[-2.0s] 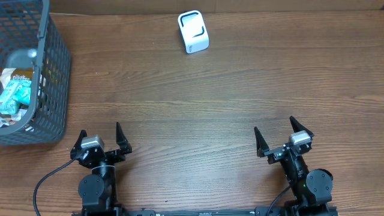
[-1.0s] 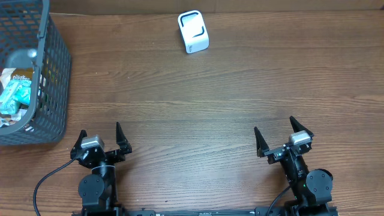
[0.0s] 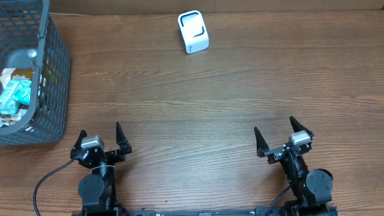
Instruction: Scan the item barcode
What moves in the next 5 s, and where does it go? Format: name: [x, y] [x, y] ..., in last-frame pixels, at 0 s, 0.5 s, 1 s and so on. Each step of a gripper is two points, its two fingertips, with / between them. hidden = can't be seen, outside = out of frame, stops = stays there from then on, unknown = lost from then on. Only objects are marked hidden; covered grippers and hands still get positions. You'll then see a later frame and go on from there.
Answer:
robot's left gripper: [86, 131]/[117, 123] [86, 131]/[117, 123] [86, 131]/[117, 123] [86, 130]/[118, 123] [86, 129]/[118, 122] [67, 127]/[113, 133] [40, 170]/[109, 187] [66, 102]/[130, 142] [93, 26]/[135, 47] [77, 18]/[115, 21] outside/[10, 18]

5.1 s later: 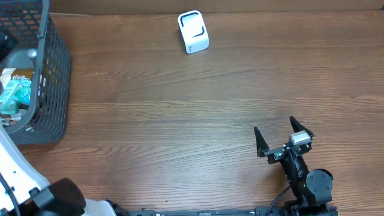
robot's left gripper: outside/[5, 35] outside/[9, 75] [8, 115]/[28, 89] [14, 112]/[34, 86] [19, 110]/[39, 86] [33, 113]/[47, 95] [33, 114]/[48, 96] [32, 115]/[46, 98] [29, 112]/[42, 97] outside [71, 23]/[88, 8]

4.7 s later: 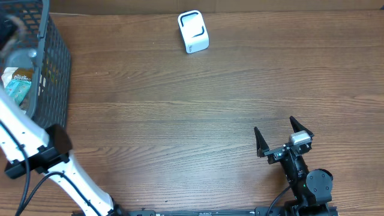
small teal tissue pack: hidden hidden [194, 68] [212, 90] [227, 109] [228, 109] [229, 108] [230, 107] hidden [229, 102] [228, 102]
robot's left gripper: outside/[11, 23] [119, 21]/[139, 11] [186, 71]/[206, 64] [209, 103]/[224, 92] [217, 110]/[231, 99] [218, 109]/[233, 99] [219, 108]/[234, 98] [220, 109]/[235, 99] [216, 111]/[239, 97] [212, 78]/[239, 63] [118, 34]/[141, 6]

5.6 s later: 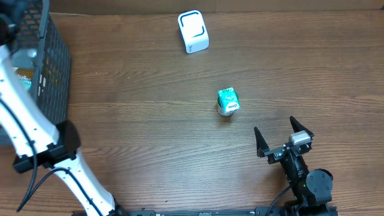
yellow bottle with silver cap: [42, 66] [42, 66] [42, 66] [42, 66] [42, 66] [40, 64] [39, 63] [37, 61] [4, 22] [29, 32] [125, 56]
robot's left gripper: [1, 49]/[9, 10] outside outside/[28, 48] [20, 67]/[46, 55] [29, 68]/[48, 60] [36, 62]/[48, 58] [35, 63]/[50, 58] [34, 59]/[43, 55] outside [10, 35]/[22, 27] [110, 50]/[121, 48]

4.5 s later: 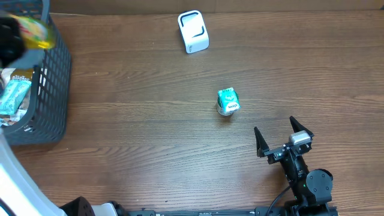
yellow bottle with silver cap: [29, 32] [125, 56] hidden hidden hidden hidden [197, 110] stops
robot's left gripper: [10, 35]/[22, 27] [110, 50]/[121, 48] [173, 83]/[183, 81] [188, 103]/[198, 100] [193, 107]/[202, 105] [185, 108]/[210, 104] [174, 79]/[210, 75] [104, 68]/[146, 57] [14, 62]/[58, 35] outside outside

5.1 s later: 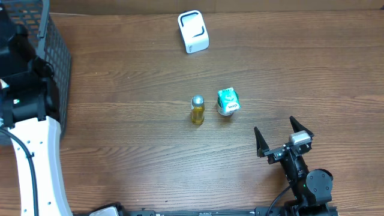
flat teal packet: hidden [13, 97] [13, 97] [13, 97] [13, 97] [13, 97] hidden hidden [13, 72] hidden [62, 48]
brown and white snack bag: hidden [17, 97] [17, 97] [17, 97] [17, 97] [17, 97] [18, 97] [21, 96] [19, 80] hidden [74, 42]
robot's left gripper: outside outside outside outside outside outside/[28, 94] [8, 98]/[40, 100] [10, 105]/[34, 105] [13, 95]/[27, 94] outside [44, 48]/[60, 43]

